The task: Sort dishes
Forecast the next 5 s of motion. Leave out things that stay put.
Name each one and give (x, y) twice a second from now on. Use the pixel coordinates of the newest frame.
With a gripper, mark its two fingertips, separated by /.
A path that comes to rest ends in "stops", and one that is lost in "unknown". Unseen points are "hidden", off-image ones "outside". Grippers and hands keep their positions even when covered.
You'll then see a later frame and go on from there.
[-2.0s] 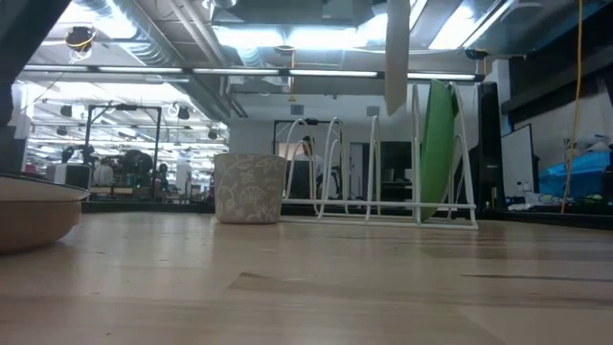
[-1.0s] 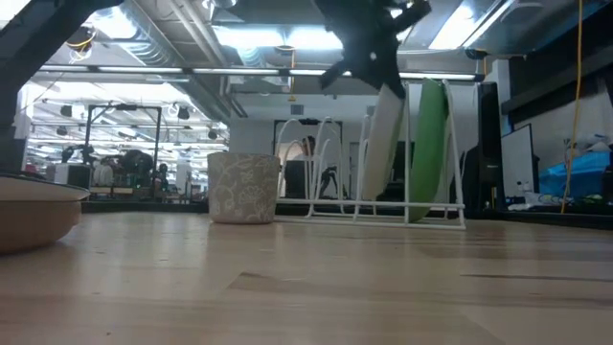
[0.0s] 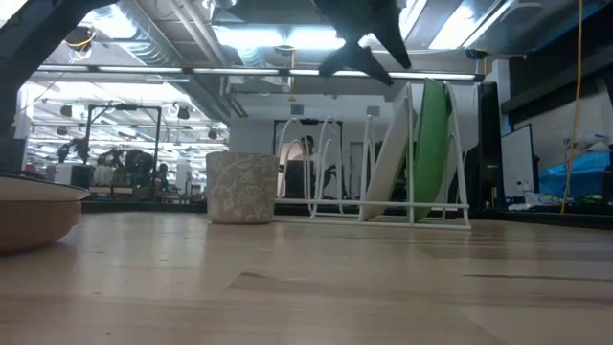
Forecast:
white dark-rimmed plate: (0, 194) (0, 194) (0, 194) (0, 194) (0, 194) (0, 194) (2, 192) (5, 189) (7, 168) (8, 152) (10, 136)
brown plate: (0, 225) (0, 225) (0, 225) (0, 225) (0, 225) (0, 225) (0, 225) (0, 222) (2, 200) (3, 187) (3, 210)
robot's left gripper: (392, 84)/(408, 70) outside outside outside outside outside outside outside outside outside outside
robot's right gripper: outside outside outside outside/(372, 30) (357, 5)/(352, 48) outside/(343, 40) outside/(340, 41) (343, 3)/(339, 43) (341, 6)/(338, 47) (333, 67)/(332, 104) (311, 103)/(302, 142)

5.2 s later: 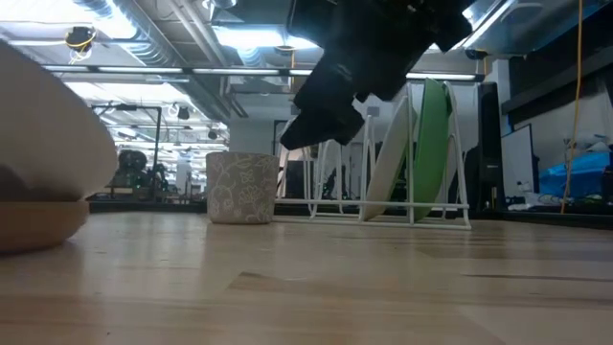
white dark-rimmed plate: (11, 127) (17, 95) (23, 76) (31, 66) (35, 62) (39, 51) (52, 33) (82, 47) (100, 57) (108, 61) (114, 61)
brown plate: (4, 225) (4, 225) (6, 224) (8, 222) (10, 221) (11, 223) (25, 223) (91, 221) (123, 220) stops
robot's right gripper: (289, 101)/(279, 136) (252, 46)/(241, 81) outside outside outside outside outside outside outside outside outside

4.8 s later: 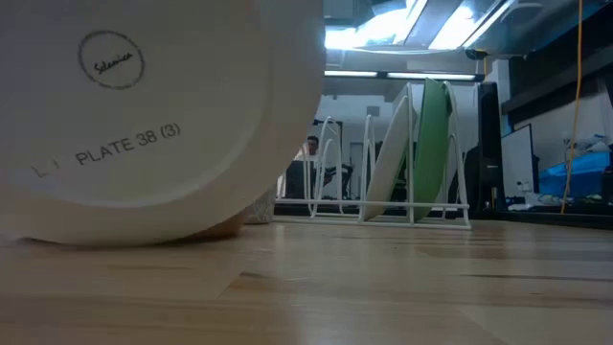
white dark-rimmed plate: (114, 62) (113, 55) (97, 28) (90, 5) (180, 5) (270, 17) (329, 47) (340, 85) (344, 134) (346, 153) (347, 163)
robot's left gripper: outside outside outside outside outside outside (341, 19)/(344, 17) (344, 52)/(346, 51) (350, 104)/(353, 103) (354, 127)/(361, 125) (357, 105)/(368, 100)
robot's right gripper: outside outside outside outside outside outside (450, 6)/(445, 6) (466, 69)/(457, 63) (472, 114)/(459, 108) stops

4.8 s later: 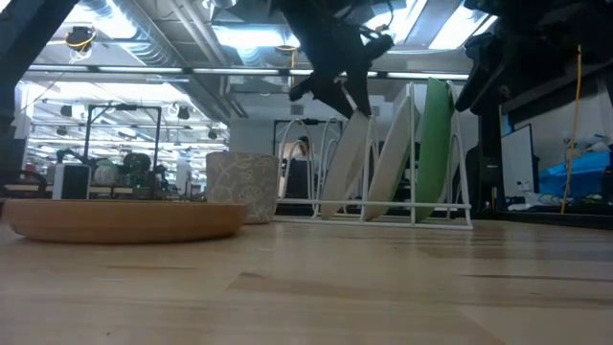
brown plate: (125, 220) (125, 220) (125, 220) (125, 220) (125, 220) (125, 220) (132, 217) (183, 180) (281, 67) (316, 4) (334, 10)
robot's left gripper: (358, 120)/(370, 115) (341, 80)/(350, 71) (256, 64)/(259, 46) (184, 138)/(183, 128) (187, 197)/(188, 190) (172, 223)/(174, 220) (175, 222)/(175, 222) (221, 170)/(221, 170) outside outside outside
robot's right gripper: (469, 112)/(456, 109) (474, 113)/(459, 110) (476, 113)/(460, 111) (472, 109)/(457, 108) (472, 109)/(457, 108) (472, 109)/(457, 107) (467, 104)/(453, 104) (468, 104)/(453, 104) (470, 107)/(454, 105) (482, 76)/(465, 76) (469, 38)/(460, 38)

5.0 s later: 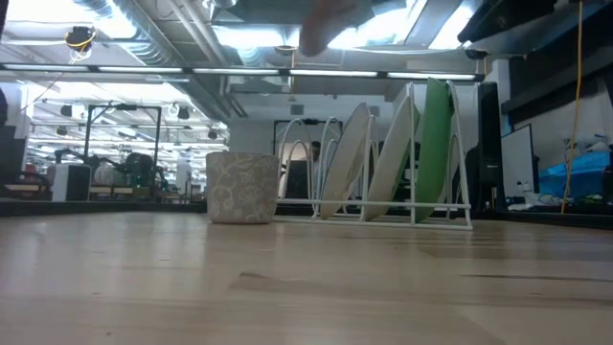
brown plate: (334, 10) (336, 46) (339, 82) (341, 91) (346, 81) (325, 74) (317, 74) (308, 100) (304, 135) (306, 172) (306, 172)
robot's left gripper: outside outside (372, 42)/(372, 42) (374, 56)/(374, 56) (383, 33)/(383, 33) (347, 33)/(347, 33) (338, 36)/(338, 36) (307, 45)/(307, 45) (308, 85)/(308, 84) (306, 113)/(311, 103) (278, 32)/(276, 15)
robot's right gripper: (469, 38)/(460, 38) (472, 43)/(463, 42) (474, 46)/(464, 44) (476, 46)/(465, 45) (481, 52)/(469, 50) (487, 59)/(475, 57) (484, 56)/(473, 54) (475, 45)/(465, 46) (467, 35)/(458, 37) (463, 34)/(454, 37) outside

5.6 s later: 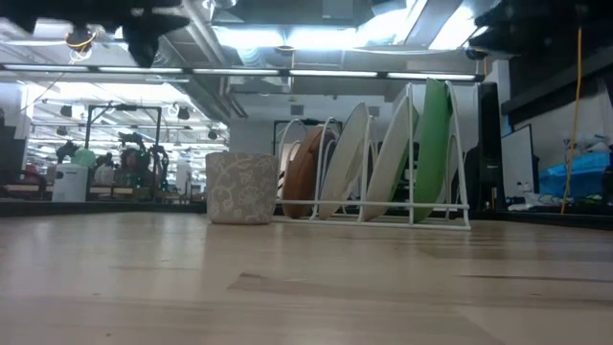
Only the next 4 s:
robot's left gripper: (189, 18)/(182, 1) (177, 68)/(169, 53) (169, 110)/(162, 98) (158, 142)/(151, 132) stops
robot's right gripper: (475, 22)/(470, 40) (475, 74)/(469, 92) (478, 124)/(476, 134) (489, 60)/(479, 72) (505, 90)/(492, 98) (525, 107)/(504, 113) (527, 114)/(505, 119) stops

